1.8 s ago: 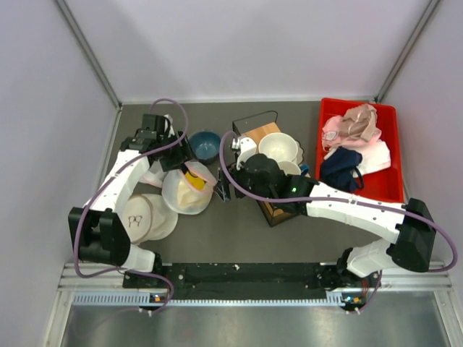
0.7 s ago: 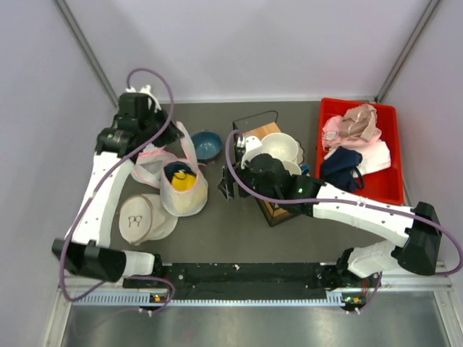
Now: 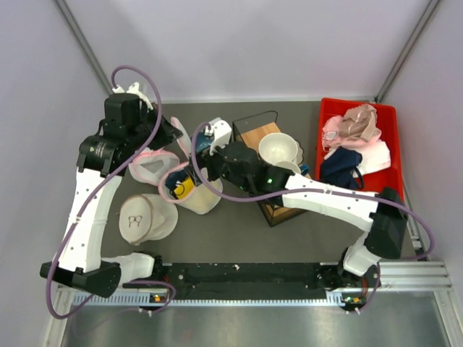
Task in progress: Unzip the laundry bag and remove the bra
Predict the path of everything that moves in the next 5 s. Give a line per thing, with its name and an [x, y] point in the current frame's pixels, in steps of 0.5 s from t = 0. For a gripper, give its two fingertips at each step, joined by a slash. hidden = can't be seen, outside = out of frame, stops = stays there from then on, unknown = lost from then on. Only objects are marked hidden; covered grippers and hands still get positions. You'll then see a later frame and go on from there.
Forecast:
yellow bra with black straps: [185, 188] [185, 189] [201, 193] [202, 198] [200, 204] [200, 204] [201, 198] [211, 187] [222, 168] [263, 118] [322, 85]
dark teal bra: [176, 184] [171, 189] [189, 200] [192, 208] [194, 218] [199, 218] [202, 212] [209, 206] [210, 203] [206, 205] [204, 205]
robot's left gripper: [181, 133]/[181, 133] [166, 136]/[188, 126] [152, 145]/[175, 142] [169, 148]/[169, 148] [172, 153]/[172, 153] [171, 154]/[171, 154] [173, 157]/[173, 157] [171, 158]/[171, 158] [170, 161]/[170, 161] [174, 163]/[174, 163] [174, 163]/[174, 163]
robot's right gripper: [185, 167]/[207, 154] [187, 150]/[188, 150] [196, 149]/[196, 149] [188, 160]/[191, 156] [207, 164]/[224, 157] [200, 204]/[209, 196] [198, 200]/[204, 195] [212, 188]/[212, 187] [229, 165]/[229, 165] [264, 116]/[264, 116] [347, 72]/[348, 72]

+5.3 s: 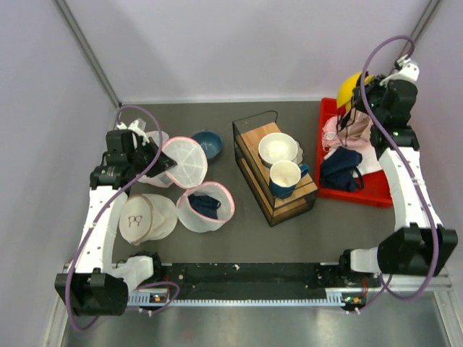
white mesh laundry bag with pink trim: [197, 185] [197, 185] [197, 185] [197, 185] [197, 184] [198, 185] [202, 186] [208, 188] [205, 190] stops
yellow bra with black straps: [353, 94] [337, 133] [341, 136] stops
dark teal bra: [204, 205] [204, 205] [204, 205] [204, 205] [204, 205] [205, 205] [208, 193] [210, 151] [238, 92] [322, 84] [364, 174]
robot's left gripper: [175, 163]/[175, 163] [176, 164]/[176, 164] [177, 163]/[177, 163] [176, 162]/[176, 162] [175, 161]/[175, 161] [176, 163]/[176, 163] [177, 166]/[177, 166] [179, 167]/[179, 167] [181, 167]/[181, 167] [182, 168]/[182, 168] [185, 172]/[185, 172]
robot's right gripper: [356, 90]/[356, 90] [342, 125]/[350, 131] [355, 91]/[380, 104] [234, 159]/[256, 149] [196, 205]/[213, 193] [199, 209]/[212, 201] [214, 187]/[214, 187] [213, 141]/[213, 141] [248, 62]/[248, 62] [369, 67]/[369, 67] [379, 150]/[379, 150]

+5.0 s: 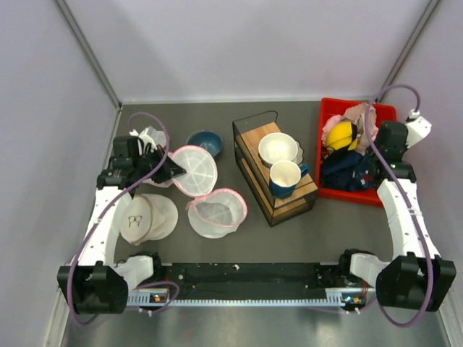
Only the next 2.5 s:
white mesh laundry bag with pink trim: [207, 192] [207, 194] [205, 194] [198, 199] [189, 207] [184, 207]
robot's left gripper: [185, 171]/[185, 171] [185, 174]/[185, 174] [182, 174]/[182, 174] [165, 170]/[167, 170] [142, 169]/[165, 159] unknown
robot's right gripper: [382, 147]/[382, 147] [371, 154]/[371, 154] [363, 147]/[382, 163] [374, 128]/[399, 145] [374, 136]/[402, 153] unknown

